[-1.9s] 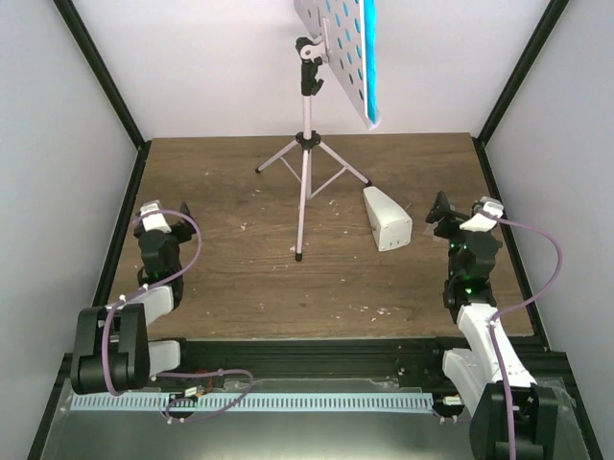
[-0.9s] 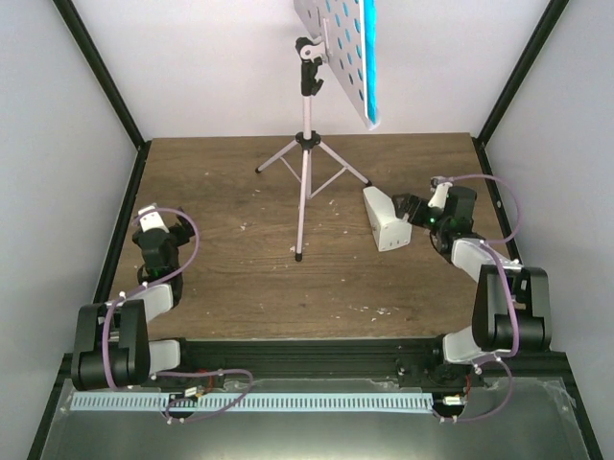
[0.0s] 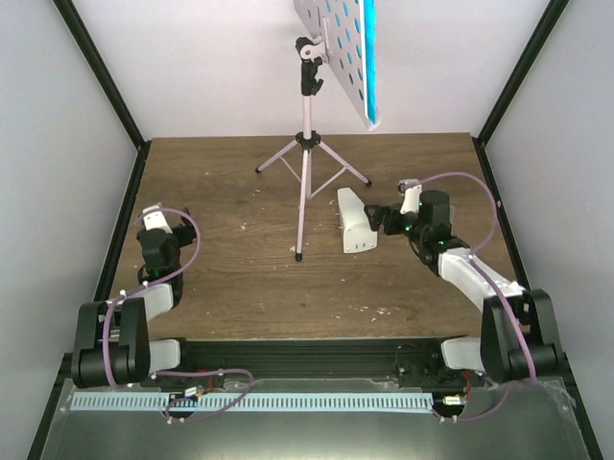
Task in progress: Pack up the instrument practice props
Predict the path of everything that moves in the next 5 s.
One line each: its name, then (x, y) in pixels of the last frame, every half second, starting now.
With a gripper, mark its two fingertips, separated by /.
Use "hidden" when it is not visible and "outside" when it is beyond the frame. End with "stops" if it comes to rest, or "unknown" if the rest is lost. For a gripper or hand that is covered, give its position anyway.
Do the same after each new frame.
white metronome: (357, 222) (357, 222) (357, 222) (357, 222) (357, 222) (356, 233) (362, 262) stops
robot's left gripper: (154, 220)/(186, 208) (195, 192)/(224, 191) (240, 181)/(267, 191) (214, 197)/(249, 207) (187, 197)/(226, 202) (189, 198)/(227, 203) stops
robot's right gripper: (365, 208)/(393, 207) (378, 197)/(410, 200) (361, 196)/(390, 198) (347, 206)/(378, 206) (339, 215)/(371, 210) (340, 236)/(371, 231) (345, 262)/(380, 258) (337, 237)/(370, 230) (337, 244)/(368, 236) (339, 245)/(363, 238) (339, 242)/(361, 236)

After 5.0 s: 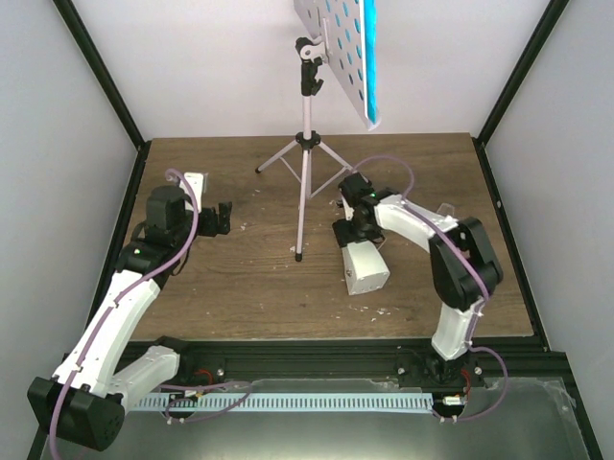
white metronome: (363, 262) (350, 270) (335, 269) (326, 275) (324, 282) (323, 283) (323, 283) (323, 283) (323, 270) stops
robot's left gripper: (193, 200)/(231, 204) (194, 199)/(232, 205) (196, 199)/(233, 205) (195, 199)/(233, 205) (195, 199)/(232, 205) (194, 199)/(231, 205) (189, 198)/(227, 204) (189, 199)/(228, 204) (191, 199)/(229, 205) (231, 203)/(259, 217) (315, 217)/(329, 238)
robot's right gripper: (339, 241)/(360, 235) (322, 249)/(340, 238) (309, 251)/(324, 235) (301, 261)/(314, 242) (303, 271)/(320, 246) (316, 258)/(341, 233) (334, 278)/(356, 263) (327, 316)/(350, 307) (341, 287)/(367, 289) (354, 245)/(381, 248) (360, 230)/(387, 223)

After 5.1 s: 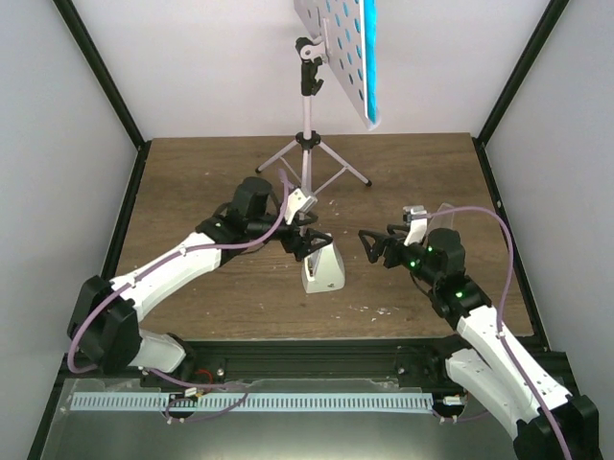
white metronome: (323, 265) (323, 265) (324, 266) (324, 270) (315, 276) stops
robot's left gripper: (317, 219)/(331, 240) (327, 226)/(335, 244) (329, 234)/(335, 248) (328, 240)/(339, 253) (305, 244)/(327, 255) (285, 230)/(319, 247) (254, 258)/(284, 260) (263, 268)/(291, 271) (269, 269)/(296, 272) (270, 271)/(298, 275) (237, 180)/(271, 186)
robot's right gripper: (361, 232)/(388, 227) (363, 237)/(390, 236) (365, 240)/(391, 241) (365, 250)/(391, 251) (359, 259)/(383, 261) (350, 274)/(368, 278) (340, 285)/(351, 290) (339, 277)/(346, 279) (336, 273)/(342, 276) (341, 263)/(350, 264) (344, 244)/(367, 238)

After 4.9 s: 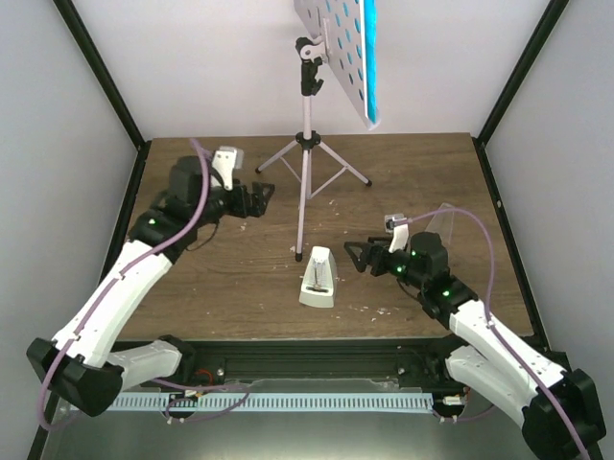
robot's left gripper: (239, 183)/(273, 189) (208, 197)/(242, 201) (198, 193)/(234, 198) stops
robot's right gripper: (345, 245)/(368, 240) (328, 252)/(342, 222) (308, 279)/(315, 242) (311, 279)/(323, 244) (314, 276)/(329, 245) (315, 275)/(328, 249) (316, 274)/(328, 251) (316, 273)/(328, 250) (316, 274)/(326, 252) stops

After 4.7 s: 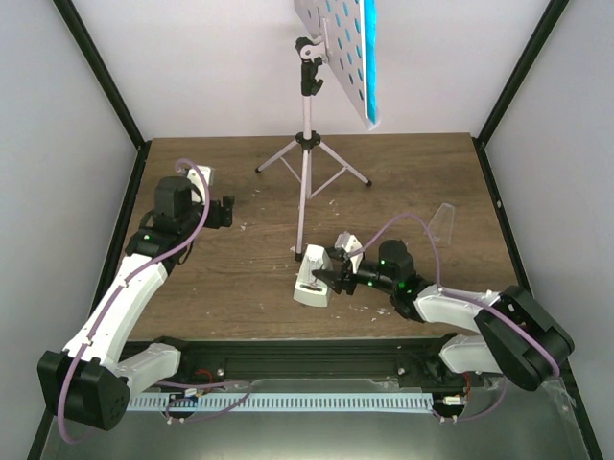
robot's left gripper: (197, 193)/(233, 198) (197, 193)/(233, 198) (197, 192)/(233, 198) (198, 192)/(233, 198) (198, 193)/(233, 198) (198, 193)/(233, 198) (197, 192)/(233, 198) (192, 190)/(229, 196) (209, 194)/(244, 204) (276, 225)/(297, 237) (291, 245)/(315, 263)
robot's right gripper: (313, 272)/(322, 252) (312, 270)/(322, 251) (312, 268)/(322, 249) (311, 266)/(321, 249) (310, 265)/(320, 247) (309, 262)/(320, 245) (307, 262)/(320, 243) (311, 257)/(326, 231) (327, 242)/(350, 220) (336, 263)/(358, 240) (339, 257)/(361, 237)

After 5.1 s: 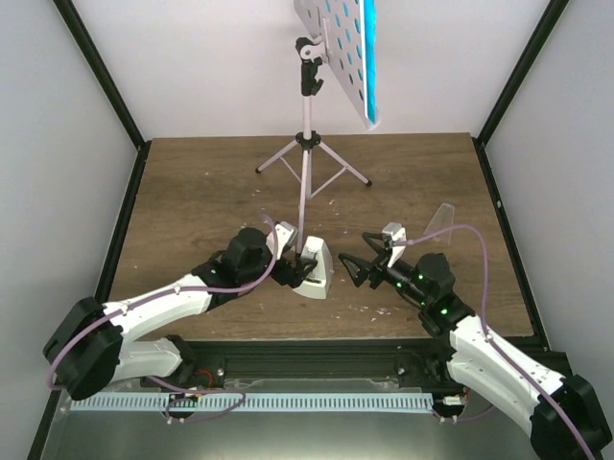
clear plastic metronome cover: (440, 224) (440, 224) (440, 224) (440, 224) (440, 224) (440, 224) (440, 224) (440, 224) (437, 222) (435, 227) (408, 229)
robot's left gripper: (293, 245)/(317, 263) (296, 241)/(318, 259) (297, 241)/(315, 255) (287, 222)/(312, 242) (223, 178)/(249, 188) (204, 198)/(236, 204) (202, 200)/(235, 207) stops
robot's right gripper: (340, 254)/(363, 235) (345, 251)/(370, 234) (349, 250)/(375, 235) (361, 239)/(392, 233) (421, 209)/(448, 226) (436, 199)/(462, 218) (431, 211)/(459, 227) (429, 212)/(458, 223) (424, 213)/(449, 218) (425, 219)/(444, 224) (399, 217)/(417, 221)

